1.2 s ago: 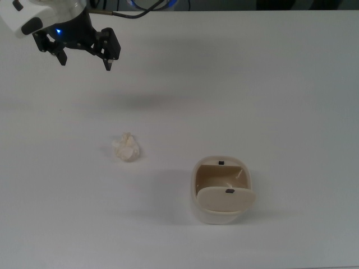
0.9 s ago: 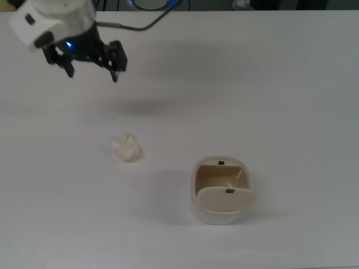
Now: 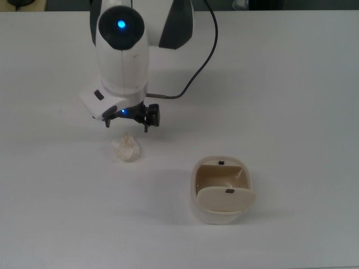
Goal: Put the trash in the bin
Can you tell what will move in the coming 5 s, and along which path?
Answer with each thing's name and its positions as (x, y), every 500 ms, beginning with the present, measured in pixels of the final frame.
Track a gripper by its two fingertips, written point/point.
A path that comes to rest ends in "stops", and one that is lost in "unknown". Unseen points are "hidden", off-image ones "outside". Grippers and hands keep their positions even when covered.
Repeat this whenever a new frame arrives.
crumpled white paper: (126, 148) (126, 148) (126, 148) (121, 148) (123, 142) (166, 146) (202, 163) (208, 179) (208, 192) stops
gripper: (111, 125)/(146, 129) (110, 138)/(143, 144) (113, 143)/(141, 149) (122, 147)/(133, 149) (123, 143)/(131, 145) (163, 144)/(172, 147) (207, 163)/(215, 165) (203, 160)/(229, 169) (186, 140)/(222, 154) (141, 89)/(180, 94) (96, 76)/(136, 78)

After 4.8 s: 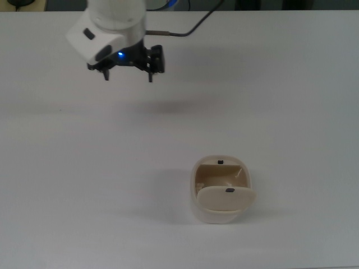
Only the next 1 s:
gripper: (110, 78)/(150, 80) (93, 73)/(133, 75) (95, 72)/(135, 74)

